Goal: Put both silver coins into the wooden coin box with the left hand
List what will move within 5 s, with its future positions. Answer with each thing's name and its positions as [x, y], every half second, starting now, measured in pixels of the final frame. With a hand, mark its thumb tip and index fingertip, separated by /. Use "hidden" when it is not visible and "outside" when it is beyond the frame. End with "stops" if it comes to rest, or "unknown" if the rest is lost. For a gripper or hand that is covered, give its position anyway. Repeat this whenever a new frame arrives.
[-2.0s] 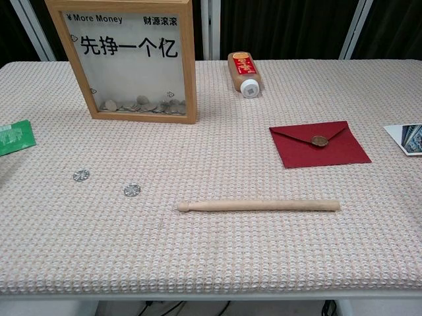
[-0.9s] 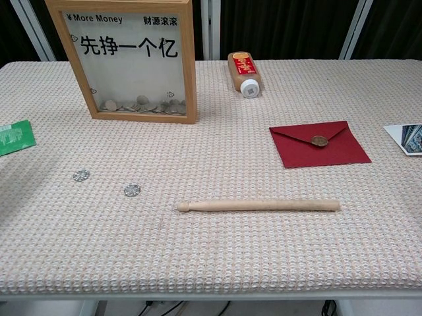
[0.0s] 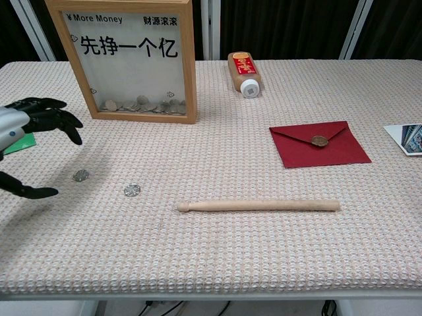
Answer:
silver coin: [81, 175] [81, 175] [81, 175] [81, 176] [82, 175] [85, 172] [84, 170] [82, 169] [82, 168] [83, 164] [76, 148]
left robot hand: [57, 192]/[80, 144] [69, 190]/[88, 161] [71, 190]/[85, 169] [73, 187]/[84, 173] [75, 183]/[88, 174] [79, 178]/[91, 172] [86, 173]/[93, 165] [85, 172]/[91, 161] [85, 170]/[87, 161] [85, 166]/[86, 161] [78, 150]/[78, 146]

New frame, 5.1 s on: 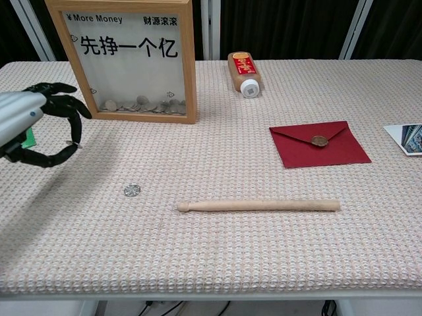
silver coin: [75, 144] [50, 14] hidden hidden hidden hidden [140, 105] stops
left robot hand: [76, 146]/[76, 142] [48, 14]/[48, 8] outside outside outside outside outside [73, 93]/[88, 69] [92, 187]/[103, 159] [115, 206]/[127, 173] [123, 204]/[134, 180]

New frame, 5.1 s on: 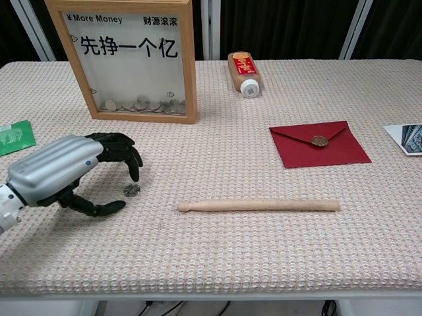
silver coin: [132, 190] [132, 190] [132, 191] [134, 189] [138, 186] [140, 179] [140, 171] hidden hidden hidden hidden
left robot hand: [125, 203]/[136, 181] [125, 199]/[135, 186] [125, 198]/[138, 188] [128, 195]/[142, 186] [135, 192]/[145, 181] [138, 182]/[142, 175] [139, 172]/[141, 169] outside outside outside outside

